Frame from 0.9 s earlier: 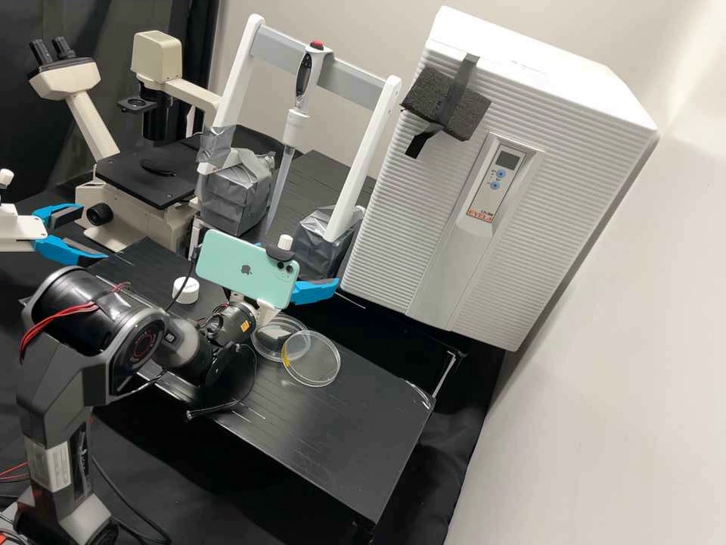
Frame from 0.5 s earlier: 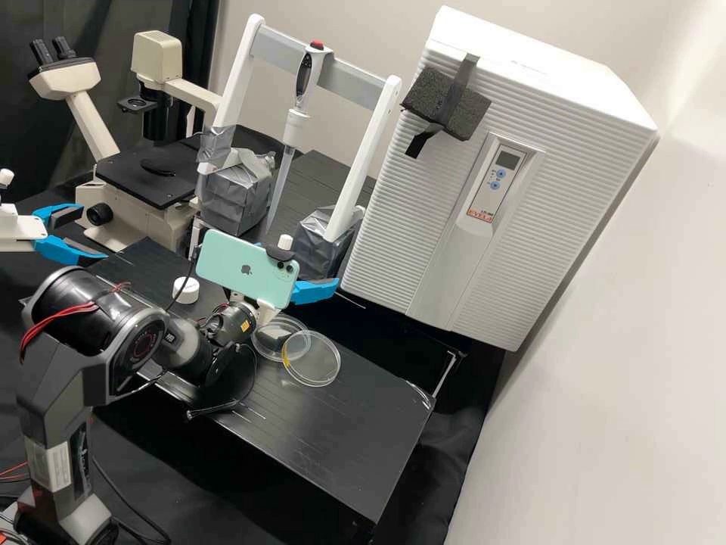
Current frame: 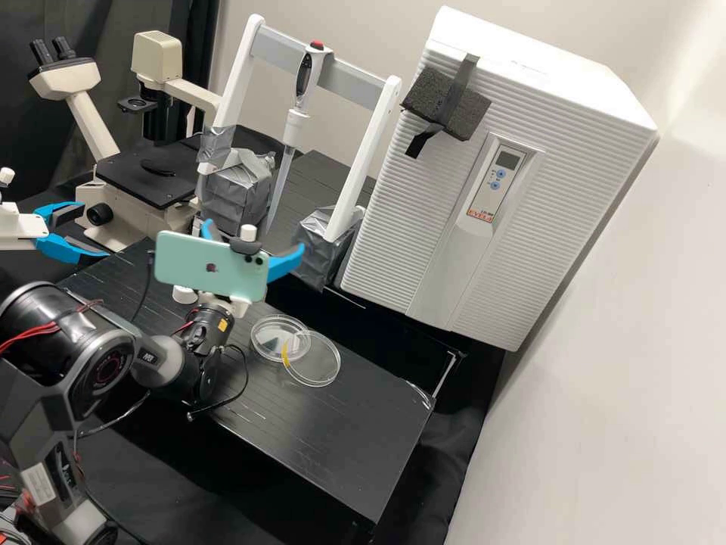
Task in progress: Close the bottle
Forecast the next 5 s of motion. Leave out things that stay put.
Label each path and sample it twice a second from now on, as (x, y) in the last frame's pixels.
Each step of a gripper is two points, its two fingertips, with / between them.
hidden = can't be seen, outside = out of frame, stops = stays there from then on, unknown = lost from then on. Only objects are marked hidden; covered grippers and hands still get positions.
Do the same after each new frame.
white bottle cap: (186, 290) hidden hidden hidden (186, 290) (186, 289) (188, 287) (190, 286) (194, 284) (198, 282) (218, 264)
robot's right gripper: (298, 249)/(195, 224) (251, 275)/(140, 273) (237, 290)/(125, 287) (202, 284)/(172, 282) (207, 283)/(177, 280) (217, 279)/(187, 277) (220, 278)/(190, 276) (240, 261)/(210, 258) (247, 248)/(219, 244) (255, 245)/(228, 241) (257, 247)/(230, 243)

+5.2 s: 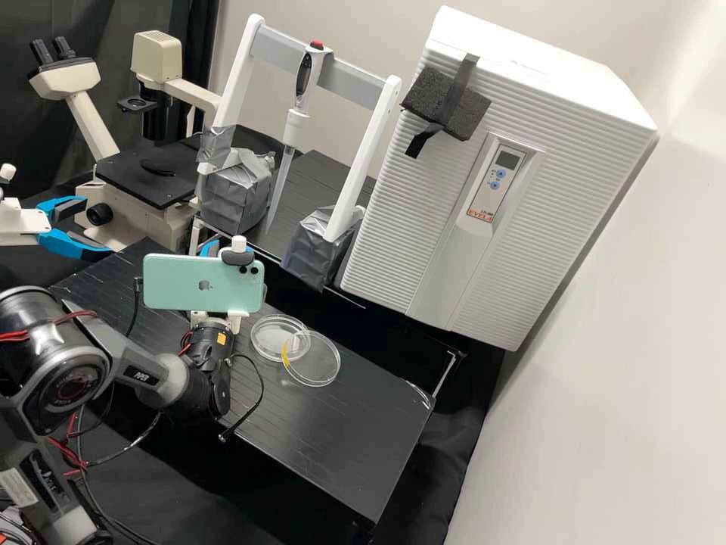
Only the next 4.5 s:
robot's right gripper: (248, 247)/(218, 244) (249, 247)/(221, 244) (258, 248)/(230, 244) (259, 248)/(231, 244) (262, 251)/(235, 247) (262, 253)/(236, 249) (296, 264)/(197, 250) (295, 265)/(197, 251) (295, 256)/(195, 242) (292, 253)/(190, 238)

